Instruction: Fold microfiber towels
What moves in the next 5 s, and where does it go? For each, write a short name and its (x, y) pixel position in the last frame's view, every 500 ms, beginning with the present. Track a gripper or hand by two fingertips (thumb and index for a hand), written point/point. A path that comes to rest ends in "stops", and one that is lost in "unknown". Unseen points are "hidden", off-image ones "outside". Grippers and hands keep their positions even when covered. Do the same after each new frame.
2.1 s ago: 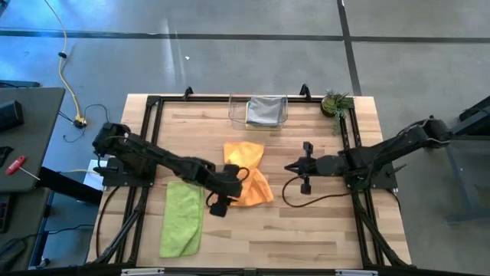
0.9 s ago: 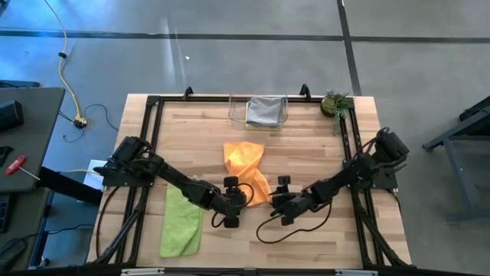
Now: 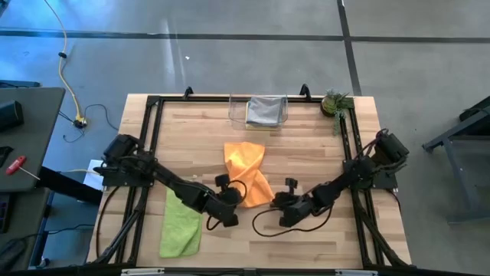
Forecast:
orange microfiber towel: (247, 175) (249, 177) (249, 160) (252, 138) (254, 130) (251, 153) (250, 173) (240, 165) (230, 156) (224, 152) (224, 154)
robot's left gripper: (242, 197)/(242, 197) (232, 184)/(232, 184) (219, 144)/(219, 144) (213, 110)/(213, 110) (213, 113)/(213, 113) (211, 162)/(211, 162) (211, 175)/(211, 175) (204, 128)/(204, 128) (214, 123)/(214, 123) (215, 126)/(215, 126) (223, 132)/(223, 132)
robot's right gripper: (273, 202)/(273, 202) (278, 198)/(278, 198) (284, 163)/(284, 163) (300, 124)/(300, 124) (307, 119)/(307, 119) (303, 158)/(303, 158) (303, 173)/(303, 173) (314, 136)/(314, 136) (317, 131)/(317, 131) (290, 166)/(291, 166) (266, 185)/(268, 174)

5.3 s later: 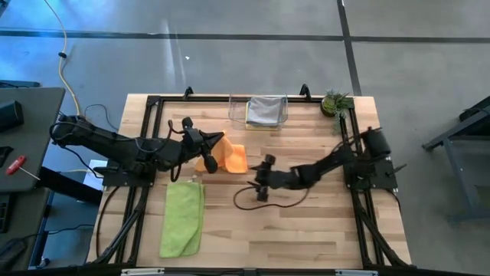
orange microfiber towel: (224, 156) (224, 156) (220, 151) (232, 150) (247, 143) (253, 127) (255, 131) (254, 153) (252, 171) (252, 180) (252, 181)
human hand: outside outside outside outside outside outside outside outside (435, 145)/(431, 152) (403, 91)/(404, 98) outside
robot's left gripper: (224, 133)/(224, 133) (225, 135)/(225, 135) (211, 124)/(211, 124) (208, 122)/(208, 122) (211, 113)/(211, 113) (210, 102)/(210, 102) (214, 116)/(214, 116) (215, 158)/(215, 158) (211, 192)/(211, 192) (207, 211)/(206, 217) (225, 191)/(225, 191)
robot's right gripper: (248, 182)/(251, 170) (240, 176)/(242, 168) (247, 171)/(247, 170) (263, 153)/(264, 153) (284, 129)/(284, 129) (295, 115)/(295, 115) (301, 117)/(301, 117) (292, 159)/(292, 159) (294, 191)/(294, 191) (298, 218)/(298, 212) (295, 180)/(295, 180)

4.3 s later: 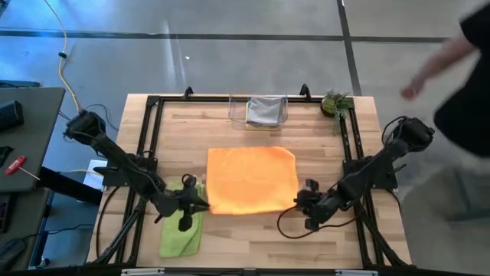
robot's left gripper: (210, 206)/(209, 208) (214, 197)/(214, 202) (232, 181)/(232, 181) (234, 168)/(234, 168) (234, 157)/(234, 157) stops
robot's right gripper: (295, 209)/(295, 207) (300, 199)/(301, 194) (290, 167)/(290, 166) (293, 158)/(298, 157) (283, 153)/(285, 152) (279, 153)/(281, 151) (289, 152)/(292, 147) (294, 162)/(300, 162) (292, 157)/(297, 158) (282, 155)/(286, 155) (274, 154)/(274, 153)

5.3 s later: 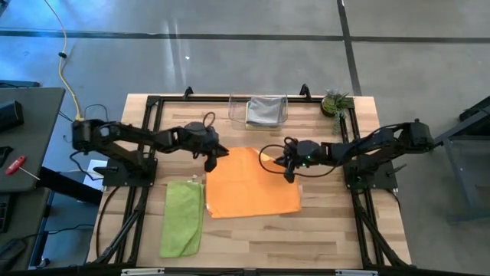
robot's left gripper: (229, 152)/(229, 155) (212, 146)/(214, 152) (214, 144)/(216, 149) (214, 144)/(216, 149) (214, 145)/(216, 151) (214, 146)/(215, 152) (214, 146)/(215, 152) (211, 146)/(213, 151) (209, 146)/(212, 153) (214, 148)/(215, 155) (210, 155)/(210, 155)
robot's right gripper: (273, 162)/(273, 162) (274, 166)/(274, 165) (279, 176)/(279, 173) (276, 182)/(276, 173) (272, 183)/(272, 177) (274, 178)/(274, 171) (278, 179)/(277, 171) (275, 185)/(274, 179) (274, 182)/(274, 181) (273, 182)/(273, 182) (275, 177)/(275, 177)

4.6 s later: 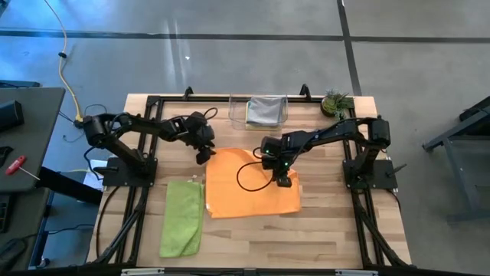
orange microfiber towel: (250, 185) (251, 187) (251, 190) (252, 193) (251, 198) (251, 199) (252, 199) (252, 200) (254, 196) (255, 192) (257, 189)
robot's left gripper: (213, 149)/(214, 156) (211, 154)/(211, 154) (215, 162)/(215, 162) (209, 184)/(209, 184) (206, 206)/(206, 206) (209, 214)/(209, 214) (207, 214)/(205, 217) (203, 198)/(203, 201) (205, 191)/(205, 191) (213, 183)/(213, 183) (215, 188)/(215, 188)
robot's right gripper: (273, 182)/(273, 182) (276, 175)/(276, 175) (286, 169)/(286, 169) (296, 185)/(296, 185) (300, 200)/(300, 200) (300, 206)/(300, 206) (302, 211)/(301, 206) (302, 195)/(302, 193) (298, 187)/(299, 185) (291, 188)/(291, 187) (289, 160)/(289, 160)

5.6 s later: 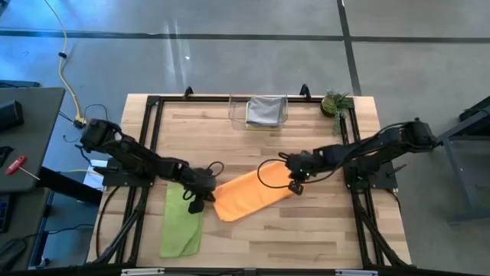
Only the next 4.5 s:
robot's left gripper: (214, 201)/(214, 201) (223, 216)/(223, 216) (219, 197)/(219, 197) (223, 205)/(223, 205) (232, 221)/(232, 221) (242, 234)/(242, 234) (239, 236)/(239, 236) (232, 234)/(232, 234) (231, 229)/(226, 237) (236, 225)/(231, 231)
robot's right gripper: (289, 177)/(289, 177) (301, 172)/(301, 172) (293, 152)/(294, 152) (279, 171)/(279, 171) (277, 214)/(277, 206) (276, 242)/(274, 231) (269, 239)/(268, 228) (266, 236)/(266, 234) (263, 237)/(263, 236) (261, 237)/(261, 237)

